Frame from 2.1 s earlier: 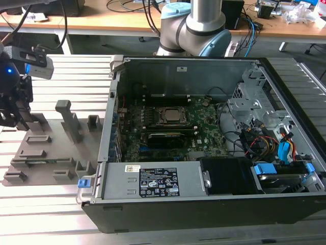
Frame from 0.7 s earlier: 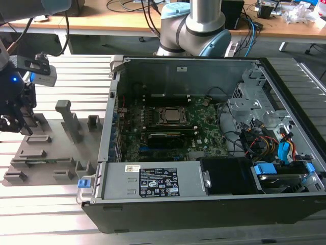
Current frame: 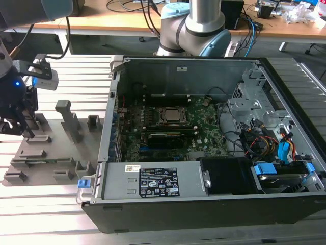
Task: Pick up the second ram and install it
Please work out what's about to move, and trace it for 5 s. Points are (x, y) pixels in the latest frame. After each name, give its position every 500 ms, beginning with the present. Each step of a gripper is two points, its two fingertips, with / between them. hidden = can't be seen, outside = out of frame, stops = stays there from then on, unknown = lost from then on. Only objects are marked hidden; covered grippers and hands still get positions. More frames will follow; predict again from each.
gripper: (37, 136)/(34, 143) (39, 138)/(35, 144) (39, 144)/(35, 151) (39, 148)/(35, 155) (42, 152)/(38, 159) (43, 160)/(40, 167) (47, 162)/(44, 169) (49, 163)/(46, 171) (48, 164)/(46, 170) stops

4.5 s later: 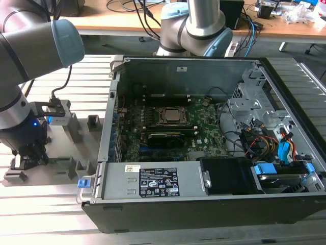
green RAM stick: (42, 162) (42, 162) (41, 161) (40, 159) (39, 157) (38, 155) (37, 154) (36, 152) (34, 150) (33, 147) (32, 146)
gripper: (48, 166)/(47, 168) (48, 166)/(47, 168) (48, 166)/(47, 168) (46, 164)/(45, 165) (44, 162)/(44, 164) (43, 161)/(43, 163) (42, 159)/(42, 161) (41, 158)/(41, 160) (40, 156)/(39, 158) (38, 154)/(37, 156) (37, 153)/(36, 154)

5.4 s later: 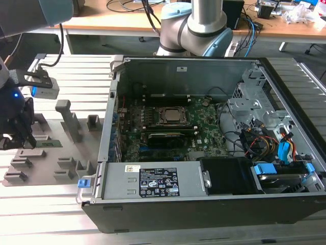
green RAM stick: (31, 144) (29, 142) (27, 140) (25, 138) (23, 135) (22, 132) (19, 129) (16, 124) (12, 120) (8, 114) (4, 108)
gripper: (36, 152)/(35, 153) (34, 150)/(34, 151) (33, 148)/(32, 149) (30, 145)/(30, 146) (29, 143)/(28, 145) (27, 141)/(27, 142) (26, 139)/(25, 141) (23, 135)/(22, 137) (19, 130)/(18, 132) (13, 123)/(12, 124) (11, 119)/(10, 120)

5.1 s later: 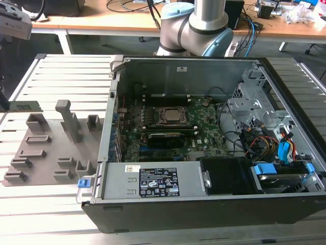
green RAM stick: (3, 107) (14, 107) (25, 106) (36, 106) (47, 106) (61, 106) (78, 106) (89, 106) (108, 105) (122, 105) (133, 104)
gripper: (11, 119)/(10, 120) (14, 119)/(13, 120) (27, 118)/(26, 120) (39, 118)/(39, 120) (53, 118)/(53, 119) (69, 117)/(68, 119) (83, 116)/(83, 118) (95, 116)/(95, 118) (113, 115)/(113, 117) (122, 115)/(122, 116) (132, 114)/(132, 115)

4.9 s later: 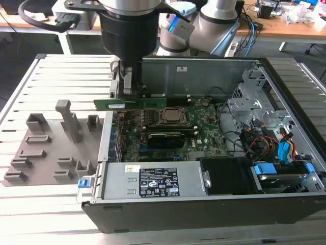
green RAM stick: (130, 104) (143, 103) (155, 102) (167, 102) (174, 101) (178, 96) (185, 93) (191, 93) (196, 96) (199, 98) (198, 99)
gripper: (131, 114)/(131, 115) (145, 112)/(145, 114) (156, 112)/(156, 113) (164, 111)/(164, 112) (171, 110)/(171, 111) (175, 107)/(175, 108) (181, 100)/(181, 102) (191, 100)/(191, 102) (195, 103)/(195, 104) (197, 104)/(197, 106) (197, 104)/(197, 106)

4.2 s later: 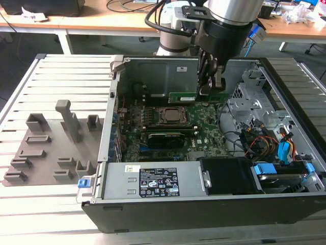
green RAM stick: (199, 97) (199, 98) (198, 99) (198, 99) (198, 100) (197, 102) (197, 103) (196, 105) (196, 106) stops
gripper: (197, 104)/(197, 105) (197, 104)/(197, 106) (197, 105)/(197, 106) (197, 105)/(197, 106) (196, 107)/(196, 108) (195, 109)/(195, 110) (195, 110)/(195, 111) (194, 111)/(194, 112) (194, 112)/(194, 113) stops

